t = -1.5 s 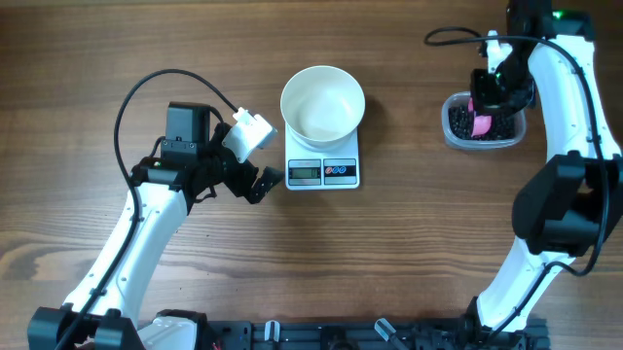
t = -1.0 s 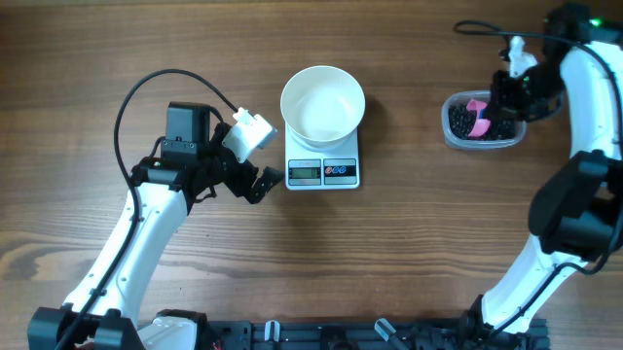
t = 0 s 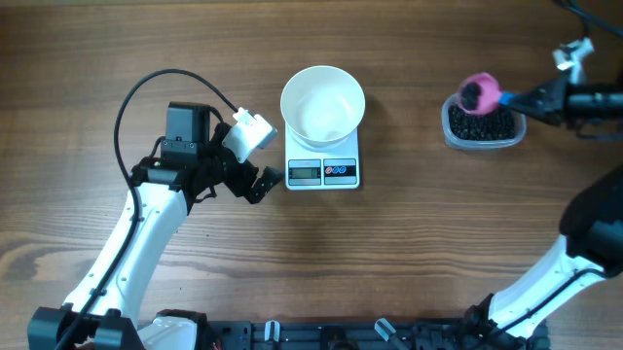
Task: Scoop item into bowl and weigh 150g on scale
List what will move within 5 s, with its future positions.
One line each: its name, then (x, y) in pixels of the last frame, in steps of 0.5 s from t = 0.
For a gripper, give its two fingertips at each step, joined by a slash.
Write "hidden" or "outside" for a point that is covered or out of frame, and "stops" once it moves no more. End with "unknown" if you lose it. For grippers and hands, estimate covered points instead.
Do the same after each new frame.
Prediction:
pink scoop with blue handle: (484, 94) (405, 88) (326, 82) (335, 81) hidden (336, 76) (402, 50) (519, 94) (518, 116) (508, 114) (488, 117)
robot's right gripper: (503, 101)/(504, 102) (408, 80)/(409, 80) (344, 83)/(345, 83) (347, 84)/(349, 84) (349, 86)/(350, 85) (347, 85)/(348, 84) (423, 57)/(425, 56) (526, 99)/(528, 99) (520, 114)/(522, 114) (510, 113)/(512, 113) (484, 124)/(486, 124)

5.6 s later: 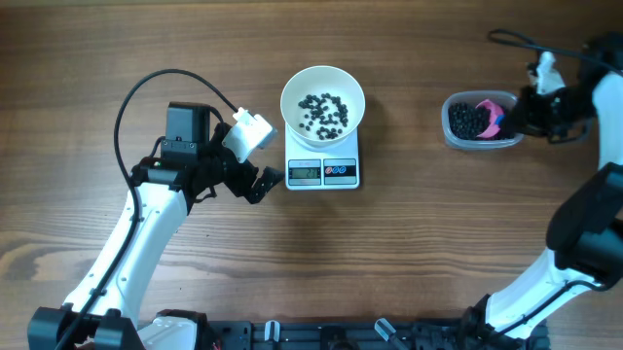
pink scoop with blue handle: (493, 120) (495, 104) (498, 87) (443, 85) (388, 82) (333, 80) (331, 73) (339, 62) (412, 61) (502, 87) (507, 113)
robot's right gripper: (503, 125)/(504, 125) (532, 124)/(533, 125) (517, 104)/(518, 105) (402, 79)/(403, 79) (353, 94)/(354, 94) (346, 91)/(347, 90) (350, 86)/(351, 85) (350, 77)/(350, 76) (439, 49)/(440, 49) (521, 105)/(522, 105) (514, 118)/(516, 118)

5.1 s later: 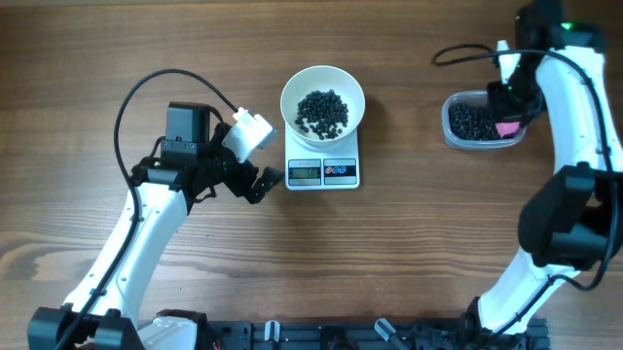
pink scoop with blue handle: (508, 119) (492, 122) (482, 124) (508, 122) (485, 99) (426, 71) (362, 81) (341, 85) (334, 75) (337, 63) (341, 51)
robot's right gripper: (509, 119)/(511, 119) (482, 130)/(484, 130) (488, 132)/(489, 132) (526, 133)/(527, 133) (521, 111)/(521, 112) (444, 88)/(444, 88) (379, 88)/(380, 88) (353, 97)/(354, 96) (343, 92)/(344, 91) (352, 76)/(353, 75) (361, 65)/(362, 64)

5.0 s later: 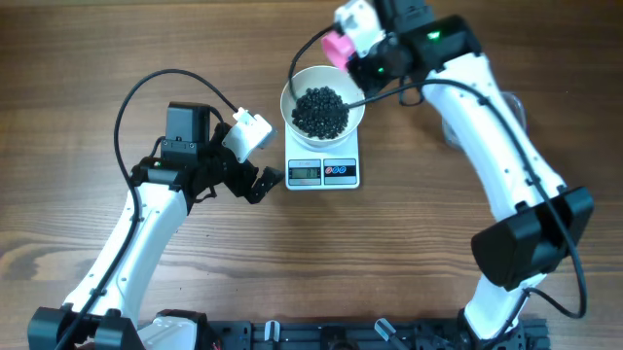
pink scoop with blue handle: (341, 51) (482, 40) (515, 89) (500, 111) (475, 117) (480, 119) (509, 106) (477, 78) (390, 72) (346, 80) (338, 73)
robot's right gripper: (361, 65)/(362, 64) (492, 58)/(494, 58) (523, 104)/(524, 104) (507, 120)/(509, 120) (476, 126)/(478, 127) (482, 137)/(483, 137) (524, 125)/(524, 125) (484, 101)/(484, 102) (399, 84)/(400, 84) (358, 93)/(359, 92) (359, 89)/(360, 88)

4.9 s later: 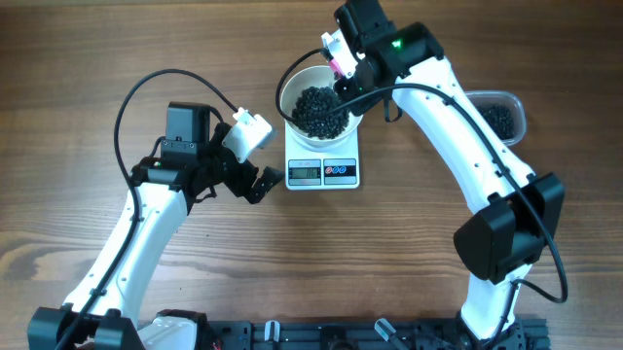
pink scoop with blue handle: (339, 74) (335, 69) (480, 46) (510, 98) (496, 118) (476, 121) (471, 123) (504, 116) (490, 93) (424, 72) (341, 67)
robot's right gripper: (359, 91)/(360, 90) (354, 87)/(355, 87) (488, 73)/(489, 73) (515, 119)/(517, 119) (503, 137)/(505, 137) (477, 143)/(478, 143) (474, 148)/(475, 148) (509, 141)/(510, 141) (510, 124)/(511, 125) (420, 97)/(421, 97) (354, 97)/(355, 96)

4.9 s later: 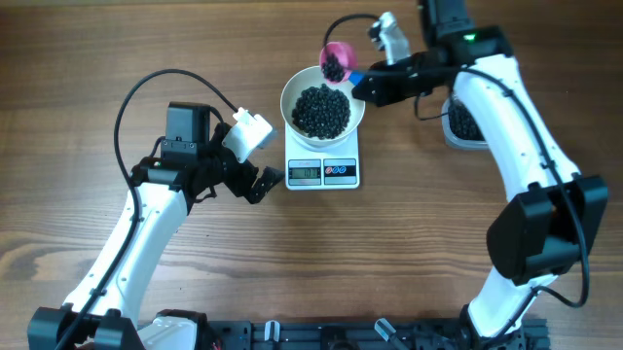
pink scoop with blue handle: (342, 65) (341, 76) hidden (426, 39) (501, 63) (496, 86) hidden hidden hidden (470, 122) (461, 122)
robot's right gripper: (355, 94)/(355, 94) (353, 104)/(354, 104) (354, 98)/(355, 97) (448, 61)/(449, 61) (499, 98)/(501, 99) (500, 113)/(501, 113) (504, 131)/(505, 131) (516, 133)/(517, 133) (503, 142)/(504, 142) (479, 145)/(480, 145) (470, 149)/(471, 149)

